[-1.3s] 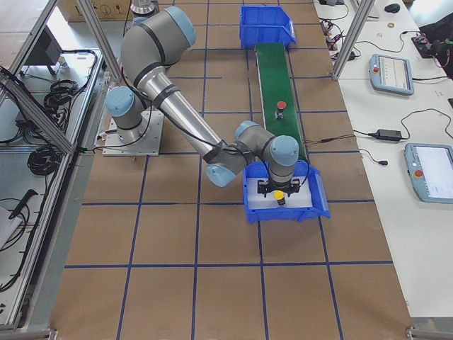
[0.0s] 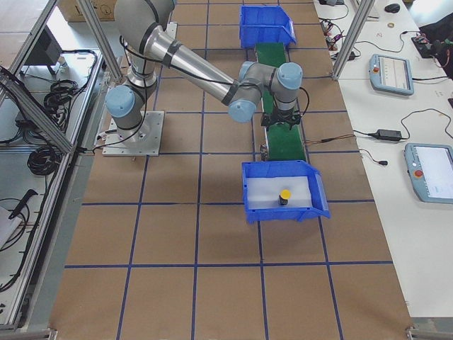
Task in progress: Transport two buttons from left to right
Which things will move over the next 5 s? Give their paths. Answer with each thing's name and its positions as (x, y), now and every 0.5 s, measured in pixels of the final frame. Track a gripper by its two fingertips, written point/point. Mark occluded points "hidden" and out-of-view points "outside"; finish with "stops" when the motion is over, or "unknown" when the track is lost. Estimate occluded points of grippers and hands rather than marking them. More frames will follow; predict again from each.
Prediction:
red push button: hidden hidden hidden (282, 126) (289, 130) (297, 135) (298, 148) (292, 168) (288, 182) stops
robot's right gripper: (270, 129)/(290, 128) (271, 127)/(291, 126) (273, 128)/(293, 127) (274, 128)/(293, 127) (278, 129)/(292, 128) (290, 129)/(298, 128) (298, 159)/(308, 157) (291, 177)/(300, 175) (285, 184)/(294, 183) (282, 186)/(291, 185) (277, 184)/(297, 181)

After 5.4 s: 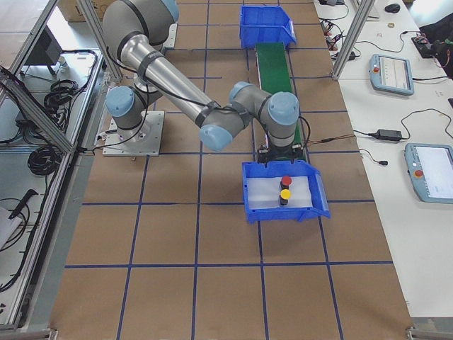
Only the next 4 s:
robot's right gripper: (266, 162)/(291, 158) (255, 102)/(280, 102) (245, 52)/(267, 56) (241, 39)/(257, 48) (239, 35)/(248, 47) (240, 34)/(248, 47) (242, 37)/(244, 51) (245, 41)/(245, 55) (246, 43)/(246, 56)

